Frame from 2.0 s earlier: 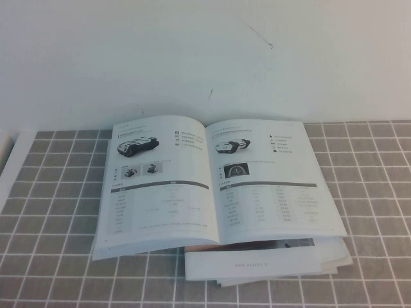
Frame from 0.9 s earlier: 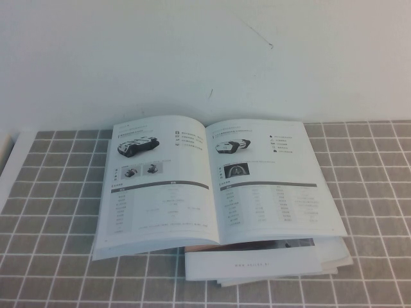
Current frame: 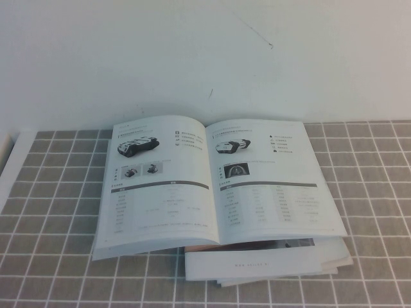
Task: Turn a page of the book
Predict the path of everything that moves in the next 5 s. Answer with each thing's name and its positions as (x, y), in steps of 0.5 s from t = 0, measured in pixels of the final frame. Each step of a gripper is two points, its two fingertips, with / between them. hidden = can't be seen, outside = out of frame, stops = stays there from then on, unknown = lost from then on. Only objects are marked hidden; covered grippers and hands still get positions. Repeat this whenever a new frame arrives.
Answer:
printed book page: (270, 179) (270, 179) (270, 179) (270, 179) (270, 179) (270, 179) (270, 179) (270, 179) (270, 177) (268, 176) (269, 167)
left gripper: outside outside outside (101, 185)/(99, 173) (173, 190)/(174, 180) (201, 181)/(204, 171) (205, 191)/(207, 182) (208, 201)/(211, 193) (207, 207)/(210, 199) stops
right gripper: outside outside outside outside outside (404, 184)/(407, 193) (353, 179)/(355, 187) (301, 174)/(304, 182) (301, 177)/(304, 185) (297, 183)/(300, 191) (296, 160)/(299, 168)

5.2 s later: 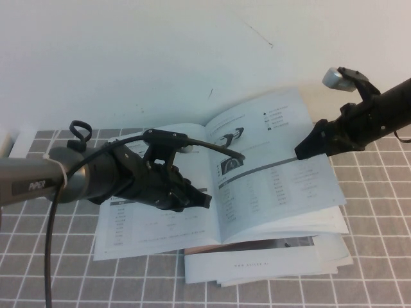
printed book page: (270, 163) (269, 160) (255, 151) (240, 142) (232, 136) (232, 136) (232, 136) (237, 138) (267, 161) (271, 177) (271, 177)
left gripper: (208, 206)/(211, 198) (208, 206)/(211, 198) (224, 229)/(220, 180) (240, 251)/(229, 162) (266, 266)/(246, 150) (308, 269)/(274, 149) (292, 258)/(250, 154) (292, 251)/(235, 156) (285, 230)/(231, 161) (233, 195)/(236, 186) (210, 207)/(213, 197)
right gripper: (295, 150)/(299, 158) (292, 142)/(295, 150) (263, 135)/(267, 144) (235, 127)/(238, 138) (218, 123)/(222, 134) (218, 123)/(222, 134) (218, 123)/(222, 135) (222, 95)/(226, 106) (256, 91)/(261, 101) (287, 150)/(293, 157) (295, 175)/(313, 178)

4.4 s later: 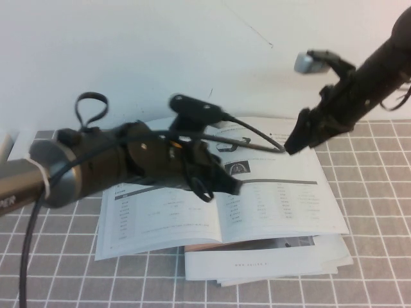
printed book page: (271, 177) (271, 177) (271, 176) (258, 167) (253, 159) (243, 146) (233, 138) (229, 136) (224, 133) (222, 132) (218, 131)
white catalogue book: (217, 184) (217, 184) (217, 184) (211, 184) (207, 184) stops
left gripper: (238, 193)/(241, 184) (215, 204)/(218, 195) (201, 212)/(204, 202) (201, 213)/(204, 203) (201, 213)/(204, 204) (201, 214)/(204, 205) (194, 204)/(199, 195) (216, 223)/(216, 174) (258, 266)/(250, 151) (268, 266)/(239, 148) (255, 243)/(200, 142)
right gripper: (285, 146)/(290, 153) (294, 170)/(309, 174) (301, 183)/(323, 185) (285, 171)/(306, 176) (273, 147)/(299, 152) (245, 120)/(265, 125) (221, 107)/(234, 113) (214, 107)/(223, 114) (206, 109)/(210, 117) (205, 108)/(208, 118) (204, 105)/(207, 115)

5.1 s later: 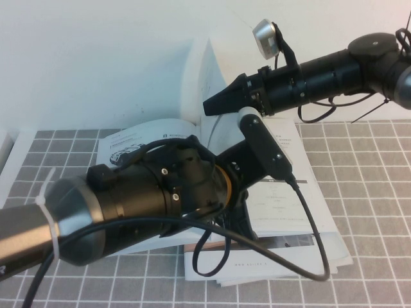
printed book page: (218, 130) (196, 144) (175, 158) (153, 172) (152, 180) (150, 188) stops
left gripper: (253, 239)/(193, 141) (232, 237)/(189, 169) (212, 236)/(186, 197) (191, 235)/(183, 225) (194, 221)/(191, 211) (198, 207)/(199, 198) (198, 158)/(200, 148) (144, 140)/(150, 125) (85, 247)/(88, 177) (70, 301)/(71, 226) (70, 307)/(71, 234)
right gripper: (204, 105)/(207, 115) (226, 132)/(230, 141) (248, 158)/(253, 167) (270, 185)/(275, 193) (265, 187)/(271, 194) (260, 188)/(266, 195) (266, 138)/(270, 145) (348, 33)/(357, 44) outside outside outside

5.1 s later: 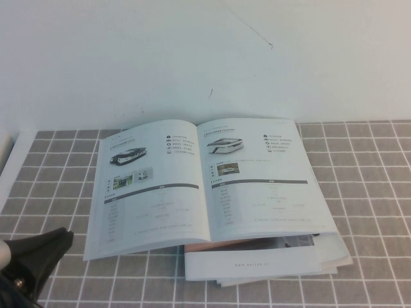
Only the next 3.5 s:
left gripper: (71, 307)/(71, 234) (71, 307)/(71, 234) (16, 307)/(17, 292) outside outside outside outside outside

